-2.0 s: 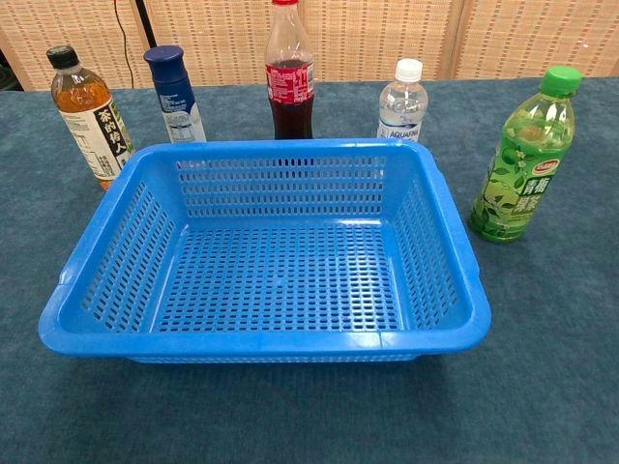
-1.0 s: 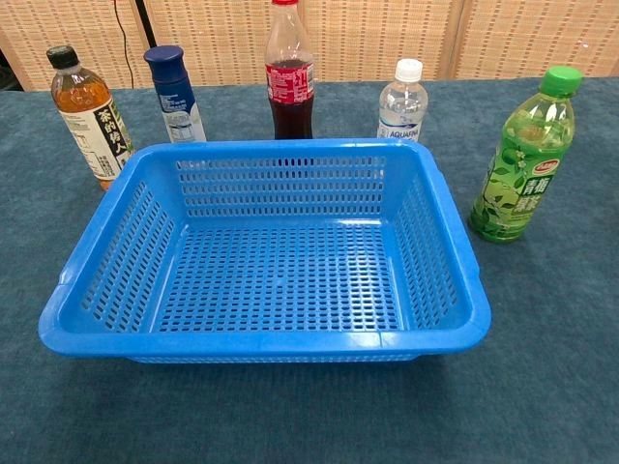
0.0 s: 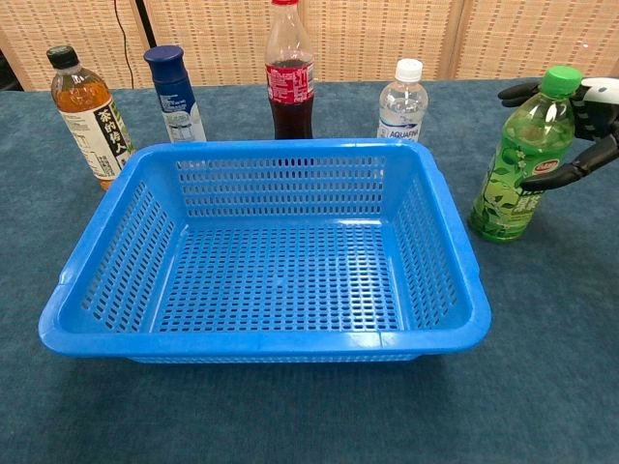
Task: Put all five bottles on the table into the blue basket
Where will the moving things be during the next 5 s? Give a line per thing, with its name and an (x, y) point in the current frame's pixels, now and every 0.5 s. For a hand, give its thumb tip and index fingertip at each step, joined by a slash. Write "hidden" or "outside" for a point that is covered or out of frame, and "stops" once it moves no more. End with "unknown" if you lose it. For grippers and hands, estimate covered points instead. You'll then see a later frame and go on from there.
green tea bottle with green cap: (524, 160) (545, 141) (545, 57) (387, 82) (381, 186) (359, 211) stops
clear Aquafina water bottle: (399, 126) (399, 126) (399, 126) hidden hidden (399, 126) (399, 126) (399, 126) (399, 126) (401, 123) (410, 92)
right robot hand: (523, 185)/(500, 95) (528, 130)/(521, 104) (545, 17)/(537, 0) (366, 49)/(345, 14) (359, 207)/(320, 164) (422, 190)/(338, 3) (513, 50)/(484, 0) (482, 109)/(468, 26) (421, 127)/(416, 55) (384, 126)/(380, 71) (383, 73)/(387, 62)

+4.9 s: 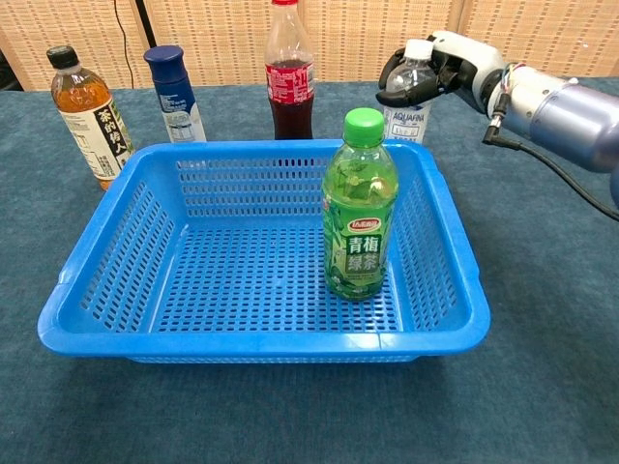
green tea bottle with green cap: (359, 211) (359, 211) (359, 211) (356, 218) (343, 241) stops
clear Aquafina water bottle: (406, 111) (416, 43) (389, 90) (376, 150) (376, 192) stops
Coca-Cola bottle with red cap: (290, 87) (290, 87) (290, 87) (290, 87) (290, 87) (290, 87) (290, 87) (290, 87) (288, 87) (277, 27) (295, 0)
right robot hand: (378, 97)/(381, 83) (390, 15)/(395, 9) (361, 77)/(350, 55) (380, 142)/(326, 85) (395, 126)/(363, 14) (422, 55)/(403, 1) (352, 80)/(345, 5) (305, 80)/(311, 13) (270, 75)/(279, 45) (258, 7)/(266, 0) outside

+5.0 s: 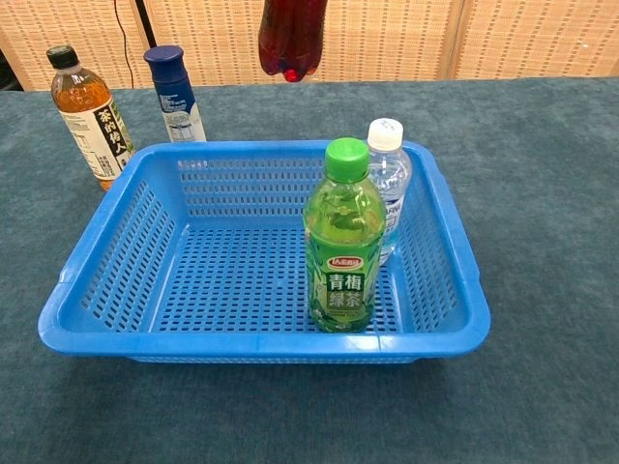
Coca-Cola bottle with red cap: (295, 0) (276, 50) (271, 107) (250, 164) (263, 264) (273, 276) (276, 272) stops
amber tea bottle with black cap: (95, 124) (95, 124) (95, 124) (95, 124) (95, 124) (95, 124) (95, 124) (99, 123) (95, 107) (97, 46) (184, 37)
left robot hand: outside outside outside outside outside outside (42, 135)/(30, 55) (86, 128)/(75, 61) (107, 106)/(105, 60) (102, 38)/(115, 22) (189, 23)/(214, 10)
right robot hand: outside outside (265, 115)/(235, 45) (297, 79)/(264, 13) (495, 15)/(472, 0) outside outside outside outside outside outside

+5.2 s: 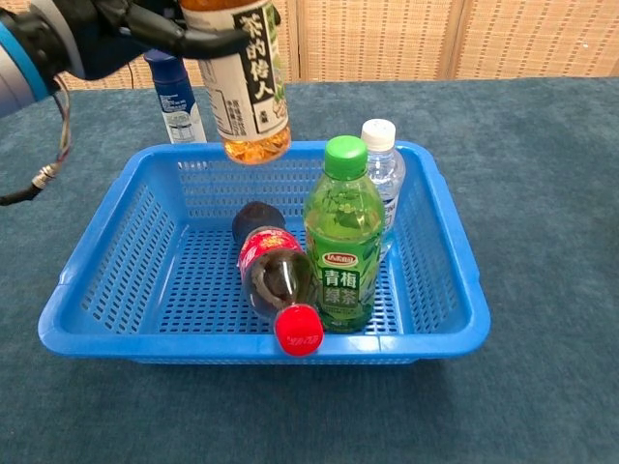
green tea bottle with green cap: (343, 240) (343, 240) (340, 241) (330, 244) (334, 241) (338, 233) (338, 231) stops
clear Aquafina water bottle: (373, 193) (373, 193) (415, 245) (410, 284) (410, 282) (407, 276) stops
Coca-Cola bottle with red cap: (276, 272) (276, 272) (257, 285) (241, 290) (249, 289) (254, 295) stops
amber tea bottle with black cap: (239, 53) (280, 118) (326, 219) (314, 240) (315, 234) (314, 230) stops
blue and white bottle: (180, 110) (180, 110) (180, 110) (180, 110) (180, 110) (180, 110) (178, 100) (174, 43) (190, 28) (184, 97) (169, 162)
left robot hand: (247, 39)/(277, 17) (295, 124)/(316, 37) (204, 55)/(203, 5) (66, 21)/(46, 4) (115, 100)/(92, 27) (184, 110)/(170, 56) (194, 86)/(193, 70) (178, 25)/(175, 16) (189, 9)/(196, 12) (211, 54)/(226, 35) (211, 132)/(235, 46)

